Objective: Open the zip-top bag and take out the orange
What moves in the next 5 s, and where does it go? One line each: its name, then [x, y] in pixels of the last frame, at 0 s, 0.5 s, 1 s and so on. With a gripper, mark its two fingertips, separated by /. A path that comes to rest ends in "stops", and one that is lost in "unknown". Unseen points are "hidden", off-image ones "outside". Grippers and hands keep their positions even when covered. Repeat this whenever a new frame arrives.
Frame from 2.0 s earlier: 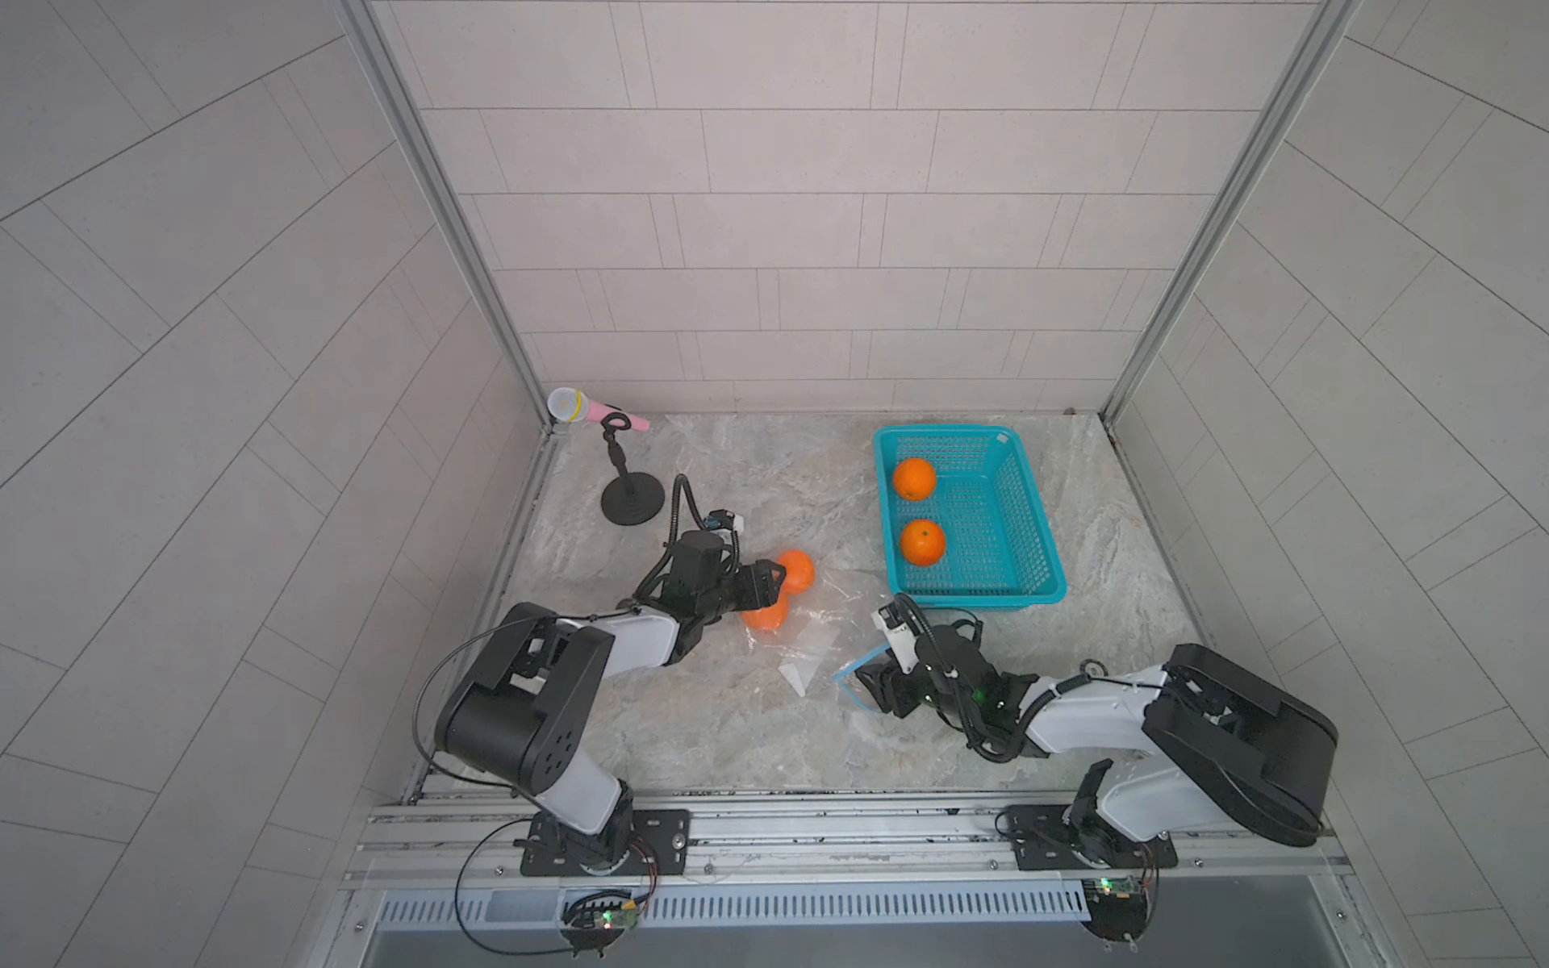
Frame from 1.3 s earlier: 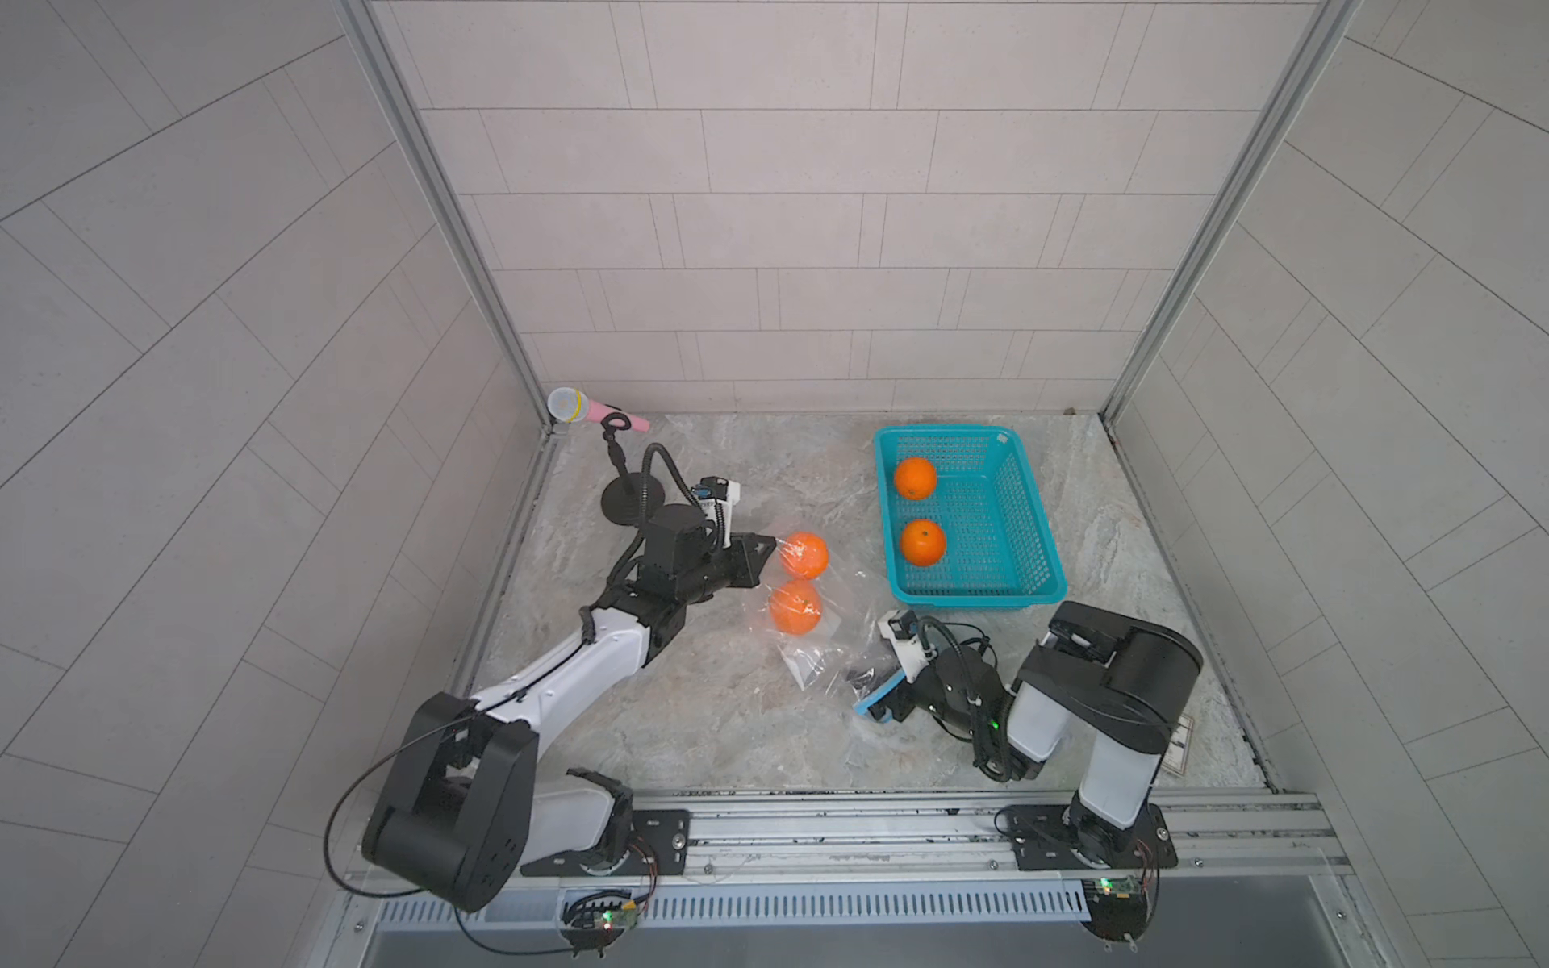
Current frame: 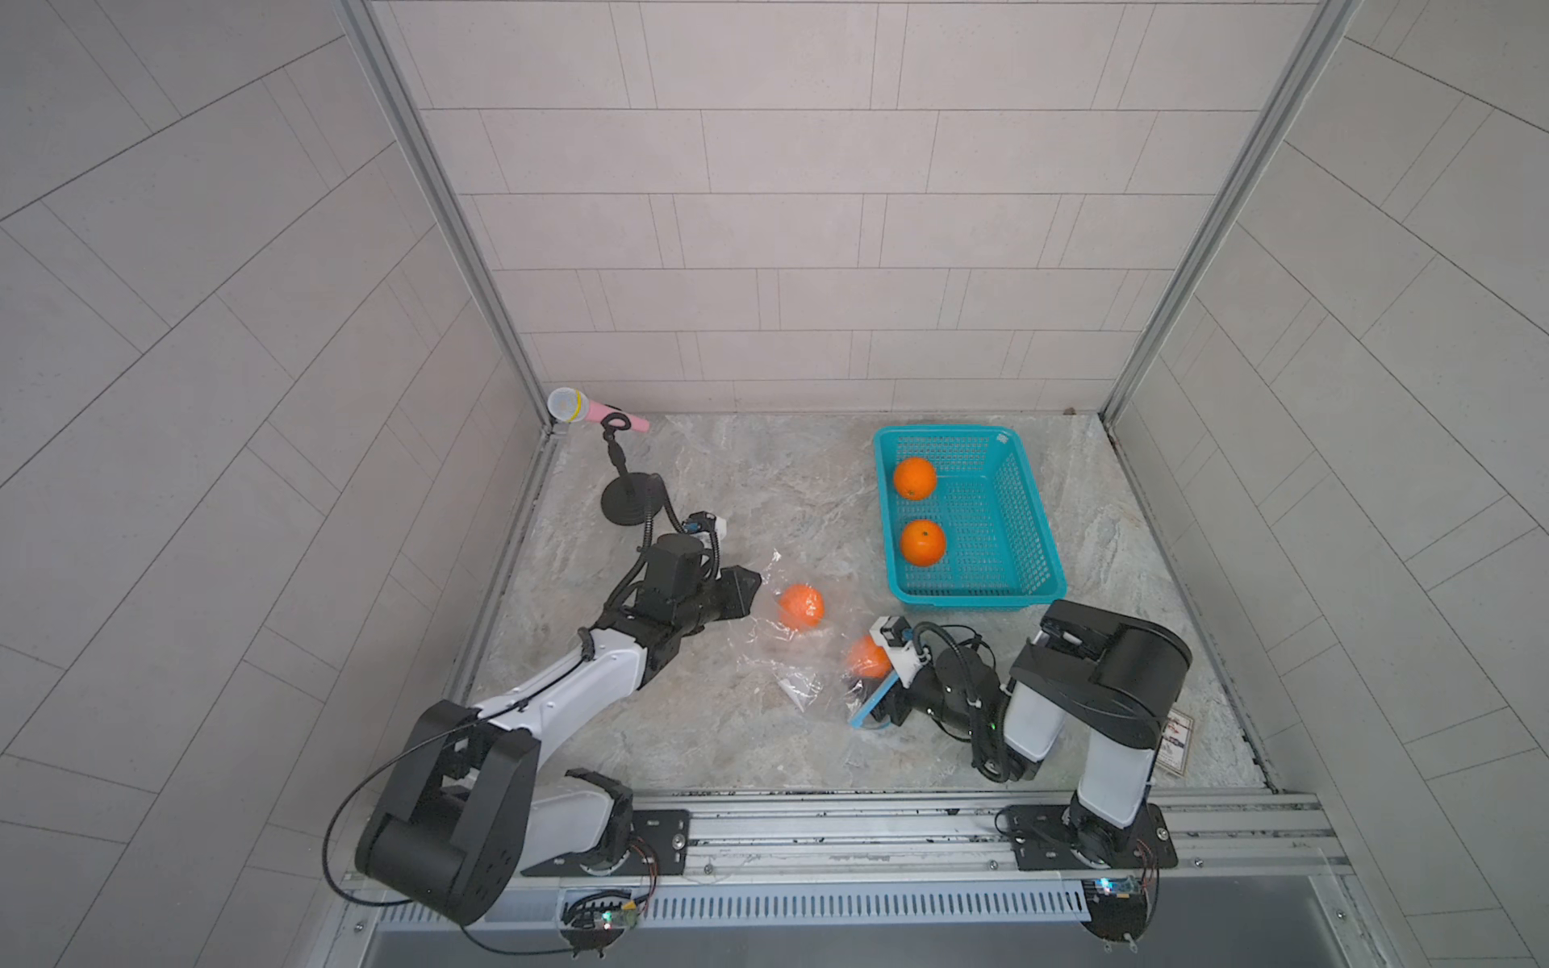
orange: [871, 656] [894, 665] [925, 644] [969, 603] [972, 563] [964, 523] [959, 492] stops
left gripper: [762, 576]/[758, 586] [747, 589]/[746, 599] [749, 582]/[747, 605] [764, 565]/[758, 609] [801, 558]/[791, 603] [843, 553]/[830, 595] [873, 552]/[859, 592] [841, 559]/[826, 604] [782, 559]/[767, 607] [789, 583]/[774, 624] [796, 569]/[784, 607]
right gripper: [854, 680]/[876, 719] [879, 676]/[888, 707] [904, 650]/[915, 683] [937, 608]/[959, 648] [942, 559]/[959, 599] [939, 508]/[948, 546] [937, 467]/[939, 503] [930, 464]/[934, 502] [913, 457]/[920, 499] [908, 622]/[934, 665] [876, 682]/[910, 724]

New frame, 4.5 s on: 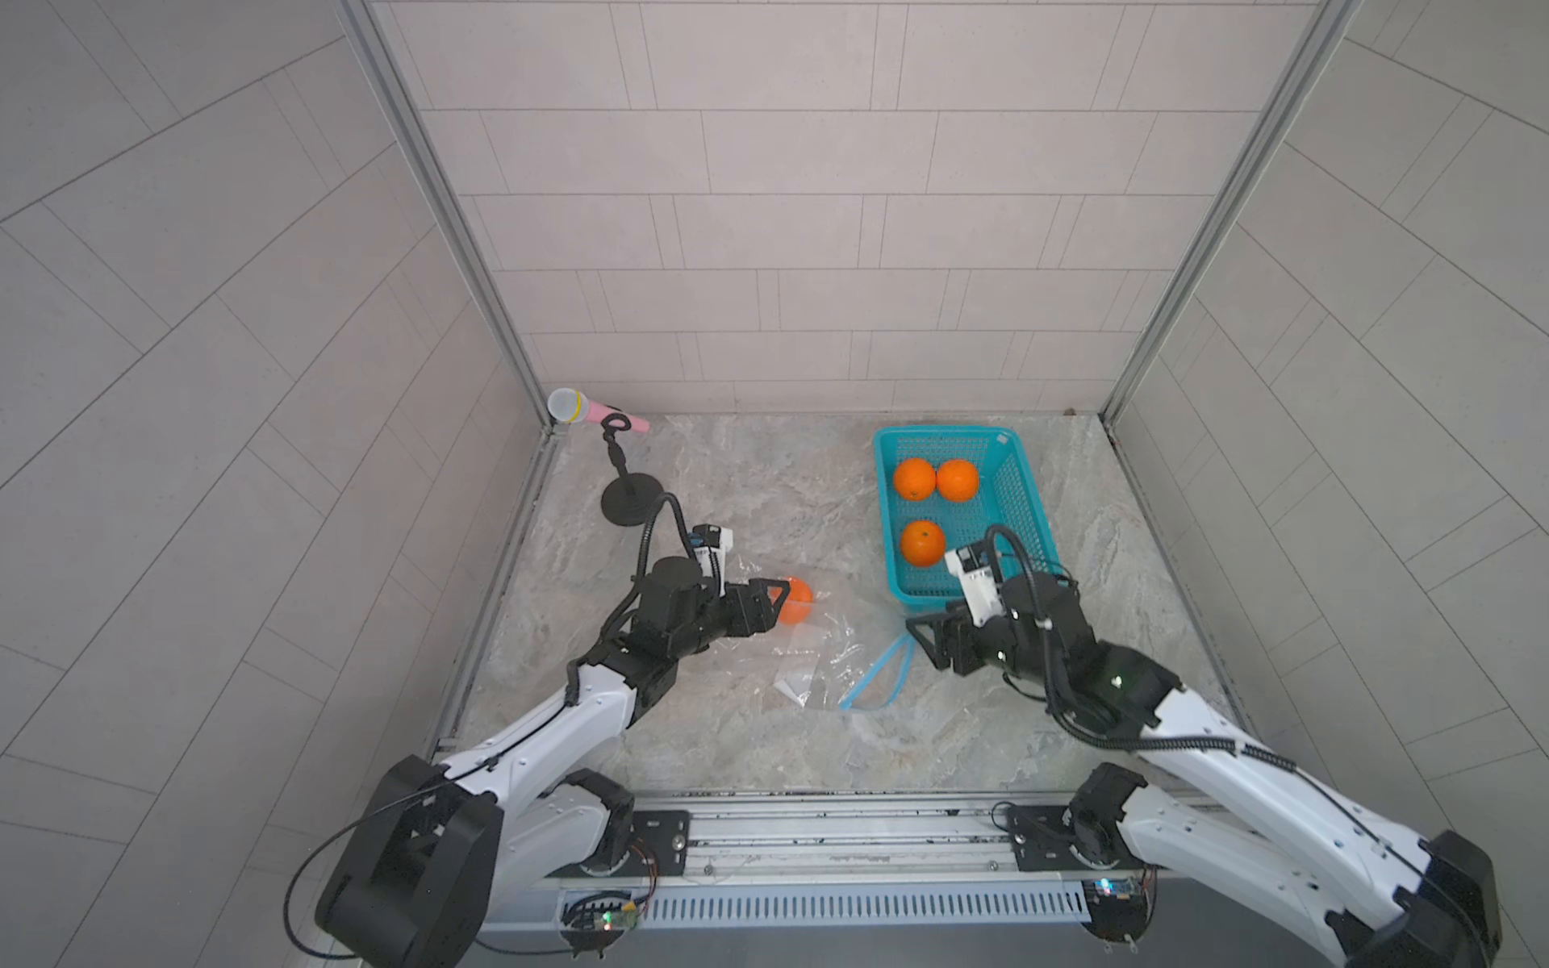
clear zip-top bag with blue seal: [828, 644] [821, 641] [804, 634] [796, 634] [788, 629] [784, 628] [808, 643] [840, 661] [842, 663] [854, 673] [854, 673]
orange: [789, 600] [789, 598] [789, 593] [791, 595] [788, 599] [788, 602] [821, 624] [857, 651] [857, 656] [874, 668] [874, 668]
left gripper: [789, 583]/[774, 624] [796, 569]/[784, 607] [799, 566]/[789, 603] [801, 571]/[789, 607] [799, 580]/[791, 613] [800, 586]/[795, 618] [805, 593]/[799, 617] [811, 595]/[804, 612] [799, 603]/[794, 617] [808, 583]/[789, 632] [825, 673]/[796, 719]
right gripper: [908, 622]/[934, 665] [876, 682]/[910, 724] [840, 663]/[864, 697] [823, 636]/[842, 675] [806, 614]/[823, 653] [799, 607]/[817, 647] [820, 628]/[838, 665] [847, 656]/[867, 690] [847, 661]/[867, 695] [862, 678]/[883, 711] [862, 678]/[883, 711]

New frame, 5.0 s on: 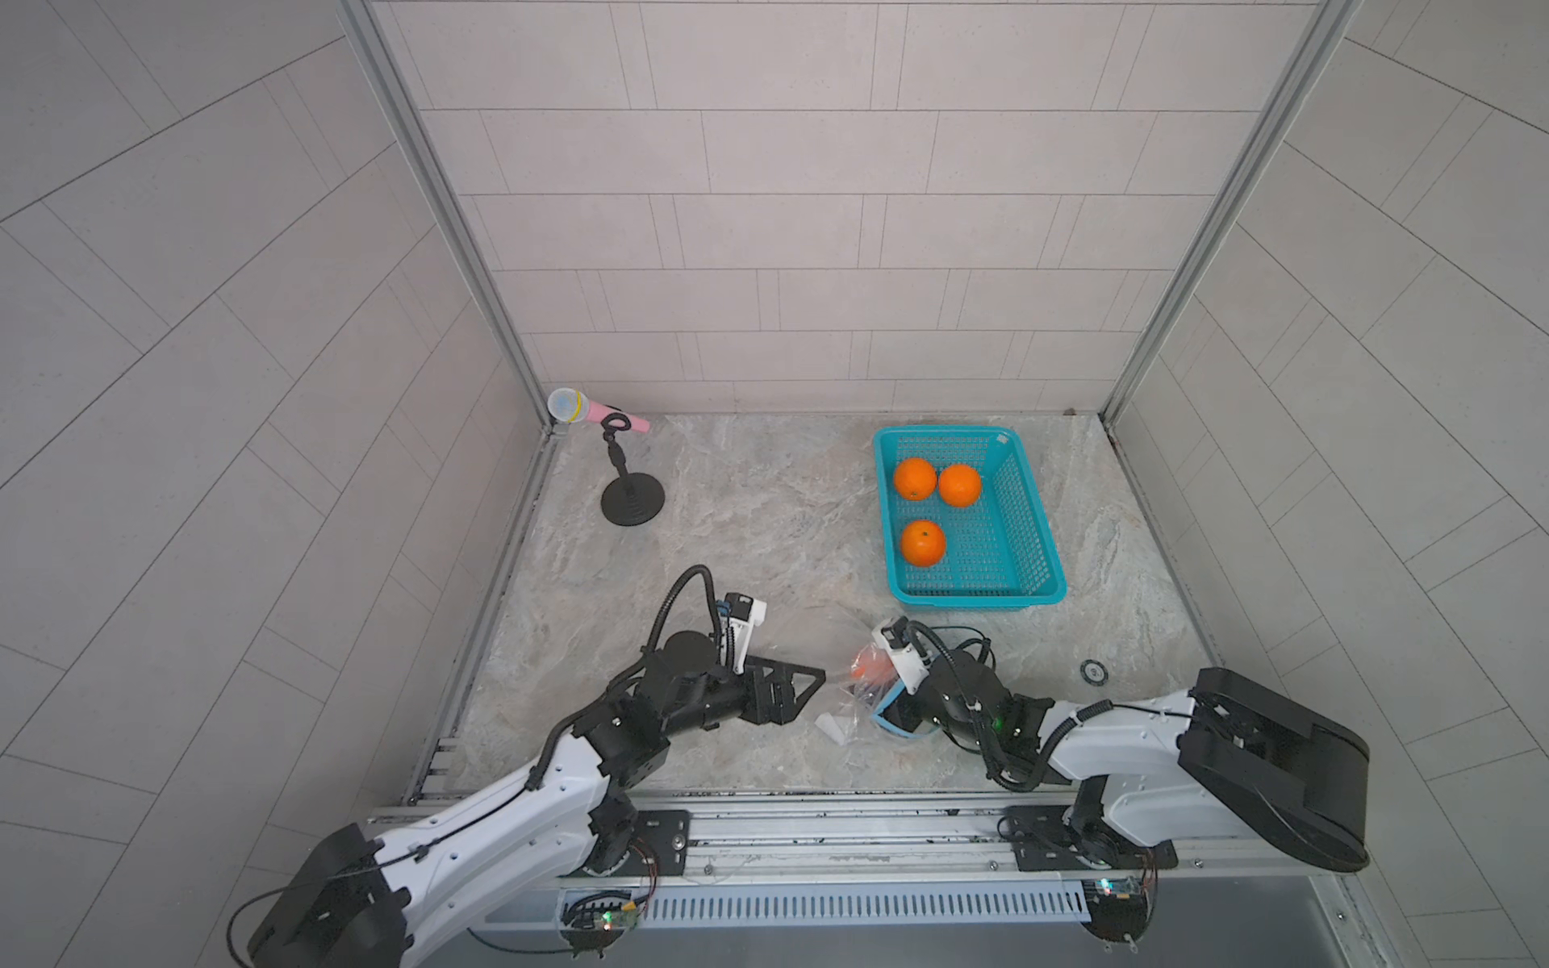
left gripper: [825, 673]/[796, 719] [830, 682]/[806, 726] [818, 651]/[811, 685] [818, 646]/[814, 669] [806, 638]/[804, 657] [799, 637]/[796, 656] [802, 640]/[799, 660] [805, 649]/[803, 668] [808, 628]/[788, 685] [833, 640]/[815, 684] [843, 656]/[836, 673]
right gripper: [862, 678]/[883, 711] [859, 678]/[881, 711] [864, 680]/[881, 714] [873, 687]/[902, 724] [867, 688]/[894, 724] [860, 683]/[883, 718] [858, 680]/[882, 718] [850, 685]/[876, 722] [857, 685]/[883, 724] [859, 695]/[881, 734] [862, 709]/[888, 738]

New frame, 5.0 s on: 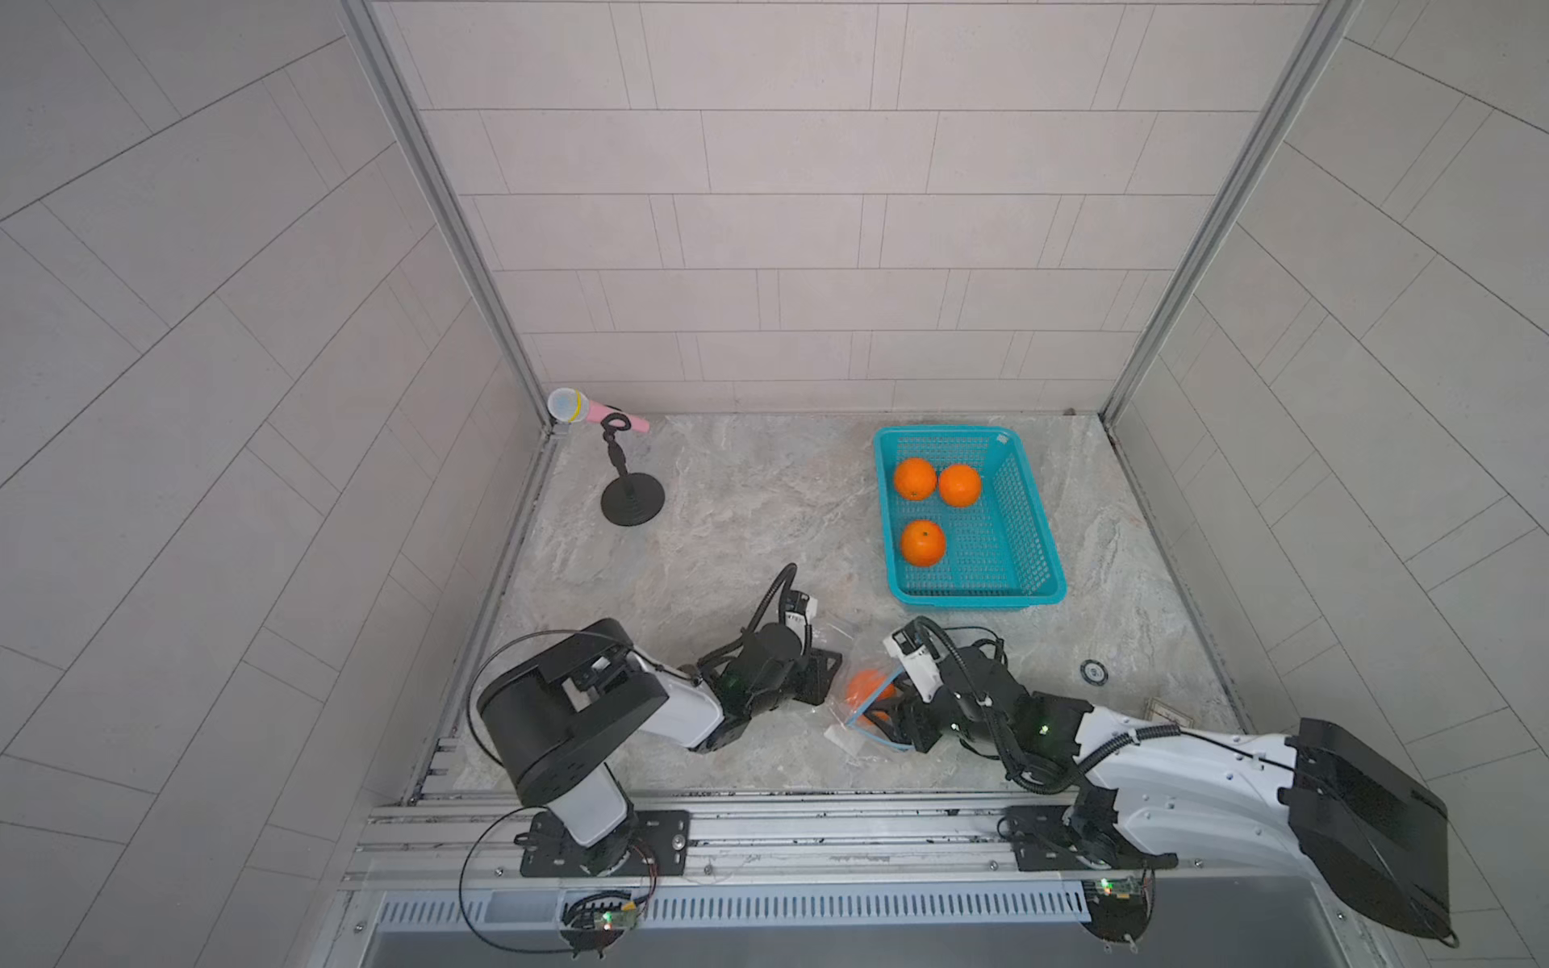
clear zip-top bag with blue seal: [864, 685] [866, 685] [868, 685] [868, 682] [877, 681] [881, 682] [882, 683] [884, 685] [886, 685] [847, 658] [799, 636]
orange: [871, 695] [883, 695] [898, 696] [928, 674] [967, 586] [975, 557] [971, 560] stops
left gripper: [842, 656]/[835, 673] [841, 653]/[834, 670] [837, 648]/[830, 667] [815, 630]/[807, 673] [830, 590]/[814, 644] [894, 588]/[873, 633] [905, 587]/[886, 632] [886, 612]/[867, 657] [857, 663]/[840, 704] [820, 637]/[814, 671] [782, 557]/[781, 602]
right gripper: [862, 709]/[888, 738] [866, 708]/[896, 741] [871, 707]/[907, 744] [897, 680]/[932, 721] [937, 579]/[959, 618] [951, 525]/[950, 563] [946, 526]/[943, 564] [947, 525]/[945, 566] [956, 518]/[954, 557] [956, 527]/[957, 568] [958, 523]/[972, 562]

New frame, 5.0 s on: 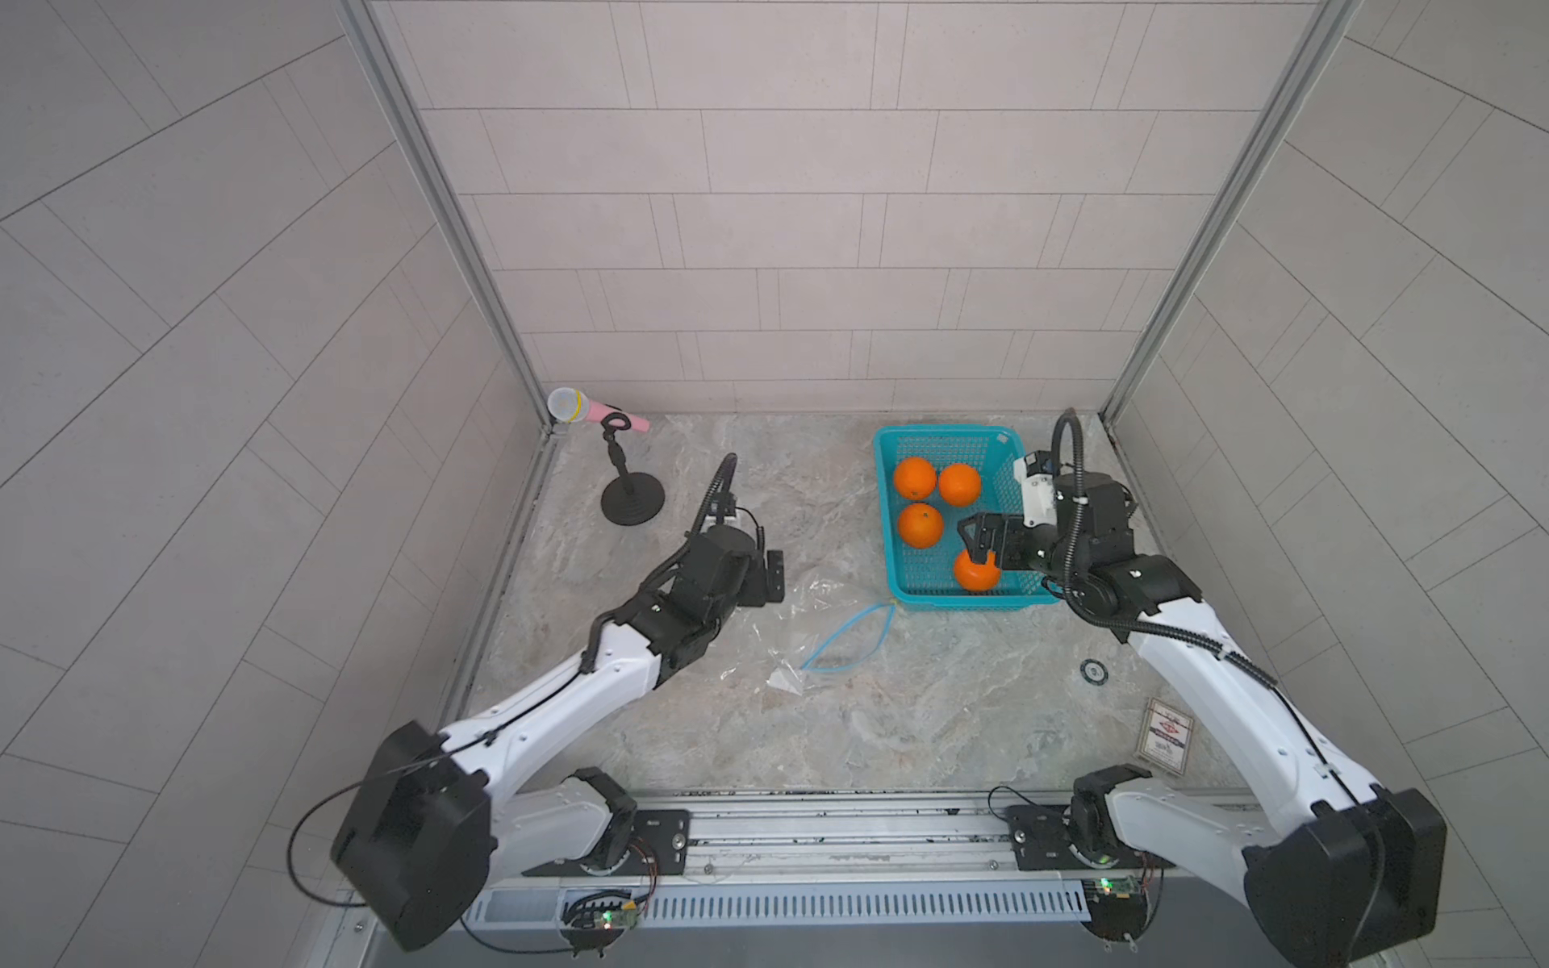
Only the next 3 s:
left gripper: [779, 552]/[779, 598] [604, 576]/[688, 573] [593, 567]/[675, 561] [593, 558]/[675, 549] stops
right gripper: [959, 523]/[973, 561] [986, 549]/[991, 589] [1007, 524]/[1004, 569] [1019, 508]/[1015, 557] [1017, 526]/[1013, 572] [1009, 532]/[1006, 578] [1002, 525]/[1000, 571]

